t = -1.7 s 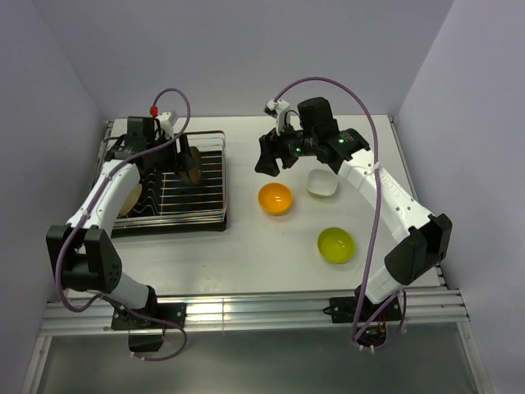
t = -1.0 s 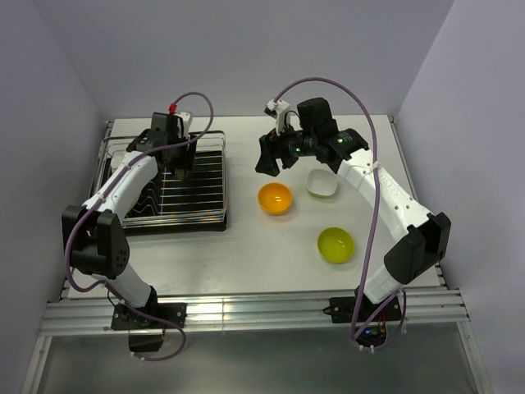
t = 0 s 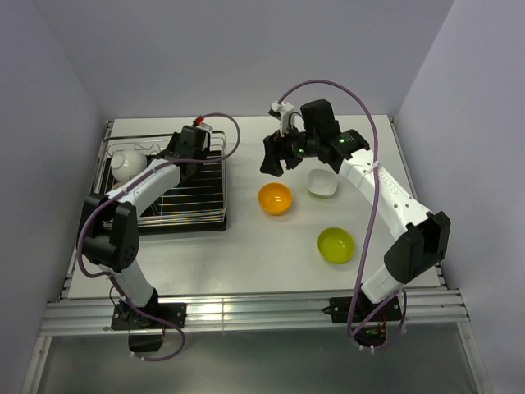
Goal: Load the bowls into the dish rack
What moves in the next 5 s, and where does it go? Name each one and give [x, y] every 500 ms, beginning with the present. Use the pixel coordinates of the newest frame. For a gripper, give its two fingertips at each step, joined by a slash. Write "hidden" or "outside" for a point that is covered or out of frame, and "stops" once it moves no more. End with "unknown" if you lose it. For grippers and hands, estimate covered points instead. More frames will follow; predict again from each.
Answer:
robot's left gripper: [168, 159]/[186, 168] [165, 157]/[183, 166] [165, 159]/[189, 171] [169, 158]/[191, 169] [166, 155]/[186, 163] [166, 155]/[186, 163] [166, 156]/[189, 164] [166, 156]/[191, 166] [167, 156]/[191, 167] [170, 157]/[194, 171] [176, 160]/[198, 175]

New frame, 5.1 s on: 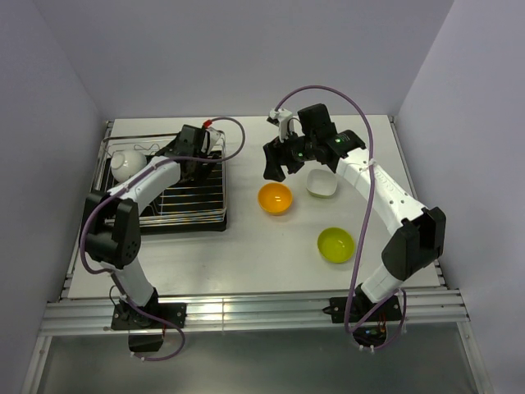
round lime green bowl: [336, 245] [336, 245] [336, 245] [336, 245] [336, 245] [336, 245] [336, 245] [336, 245] [335, 245] [320, 224] [302, 190]
robot's left gripper: [176, 161]/[199, 175] [176, 160]/[196, 171] [192, 169]/[201, 173] [185, 178]/[194, 181] [184, 175]/[202, 182] [185, 145]/[210, 156] [199, 159]/[220, 173] [208, 165]/[227, 179] [206, 168]/[225, 180] [205, 168]/[223, 177] [225, 172]/[240, 179]
robot's right gripper: [265, 176]/[279, 163] [264, 176]/[279, 164] [273, 172]/[287, 162] [276, 173]/[291, 163] [277, 172]/[291, 163] [291, 180]/[306, 171] [331, 233]/[346, 220] [338, 242]/[349, 230] [338, 237]/[342, 234] [329, 222]/[329, 222] [311, 185]/[311, 185]

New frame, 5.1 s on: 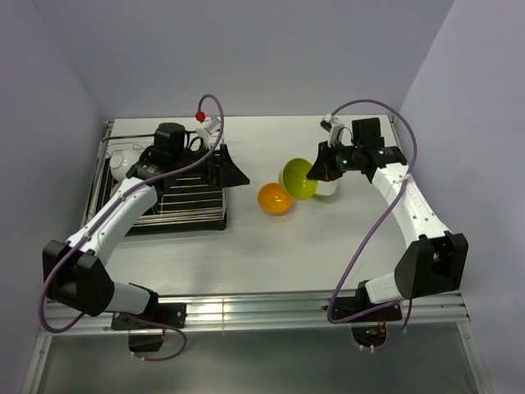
round lime green bowl: [298, 179] [285, 172] [273, 178] [272, 180] [261, 180] [232, 173] [199, 161] [181, 159] hidden hidden hidden
robot's left gripper: [235, 175]/[248, 180] [252, 177]/[264, 179] [257, 182]/[269, 180] [261, 183]/[269, 181] [257, 185]/[263, 183] [215, 176]/[225, 177] [184, 157]/[198, 164] [166, 153]/[181, 164] [160, 170]/[173, 182] [163, 175]/[174, 189] [166, 177]/[175, 192]
robot's right gripper: [308, 176]/[308, 176] [295, 170]/[295, 170] [284, 173]/[284, 173] [281, 175]/[281, 175] [276, 181]/[284, 176] [276, 183]/[288, 175] [276, 183]/[292, 172] stops

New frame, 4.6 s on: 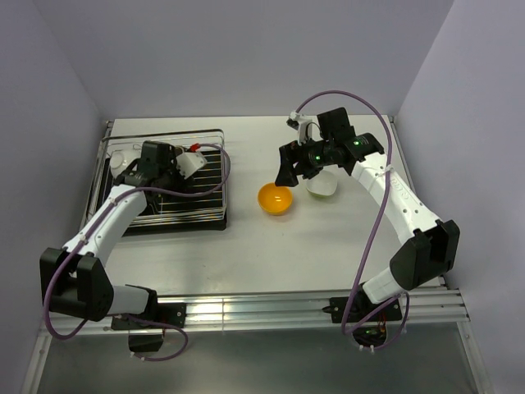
robot's left gripper: [162, 174]/[173, 188] [166, 179]/[175, 194] [167, 180]/[174, 196] [166, 182]/[172, 204] [163, 182]/[169, 206] [162, 170]/[170, 193] [177, 157]/[191, 176] [194, 158]/[209, 172] [196, 160]/[212, 173] stops
robot's right gripper: [276, 183]/[293, 173] [276, 183]/[293, 173] [277, 183]/[294, 173] [277, 183]/[295, 173] [277, 183]/[295, 173] [278, 185]/[294, 175] [293, 184]/[308, 179] [294, 189]/[307, 186] [318, 180]/[332, 179] [332, 183]/[343, 184] [332, 191]/[332, 191]

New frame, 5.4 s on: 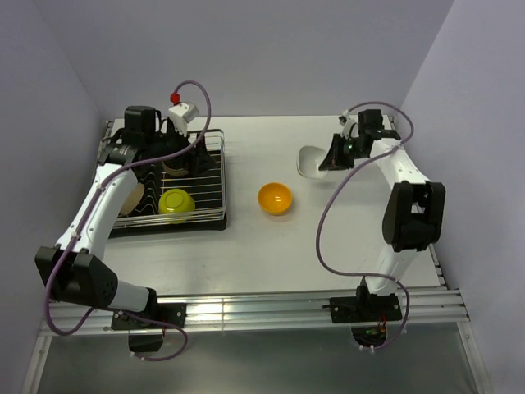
square green bowl with white interior: [313, 163] [290, 132] [270, 146] [266, 152] [265, 155] [263, 157] [219, 149] [194, 153] [190, 149] hidden hidden
robot's left gripper: [198, 151]/[217, 163] [230, 145]/[241, 150] [251, 157]/[259, 157] [253, 156]/[261, 157] [253, 157]/[260, 158] [249, 159]/[256, 160] [209, 151]/[220, 153] [184, 152]/[197, 162] [181, 151]/[192, 164] [191, 148]/[199, 162] [199, 147]/[205, 162]
robot's right gripper: [321, 169]/[321, 169] [295, 135]/[295, 135] [271, 149]/[271, 149] [270, 152]/[270, 152] [268, 154]/[268, 154] [263, 160]/[272, 155] [267, 159]/[280, 154] [273, 157]/[289, 152] [274, 157]/[290, 153] stops

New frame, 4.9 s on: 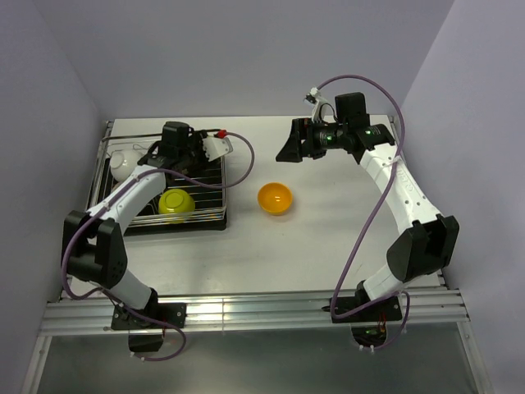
square green bowl with white interior: hidden hidden [204, 144] [201, 152] [205, 150] [201, 151] [197, 152] [201, 152] [205, 151] stops
robot's left gripper: [198, 146]/[205, 161] [198, 148]/[205, 163] [195, 140]/[199, 156] [195, 149]/[194, 164] [199, 148]/[197, 163] [183, 137]/[180, 152] [189, 147]/[186, 162] [197, 149]/[193, 163] [200, 146]/[195, 159] stops
robot's right gripper: [277, 158]/[294, 154] [278, 158]/[295, 154] [279, 158]/[296, 155] [280, 158]/[297, 155] [283, 157]/[300, 155] [285, 157]/[302, 155] [287, 156]/[303, 154] [287, 159]/[303, 159] [289, 160]/[305, 159] stops

